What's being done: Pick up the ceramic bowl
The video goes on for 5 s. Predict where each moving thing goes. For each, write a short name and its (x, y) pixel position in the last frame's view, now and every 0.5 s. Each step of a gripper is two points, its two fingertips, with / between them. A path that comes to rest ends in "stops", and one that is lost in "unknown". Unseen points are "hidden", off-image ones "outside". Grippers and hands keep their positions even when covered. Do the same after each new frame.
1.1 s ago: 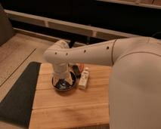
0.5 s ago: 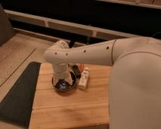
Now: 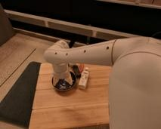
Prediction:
robot's right gripper: (56, 86)/(71, 84) (56, 86)/(71, 84) (56, 86)/(71, 84) (58, 71)/(72, 67) (58, 69)/(73, 63) (69, 75)/(81, 68) (68, 73)/(79, 67) (67, 73)/(78, 67) (65, 74)/(74, 68) (64, 77)/(73, 71) (66, 79)/(72, 75)

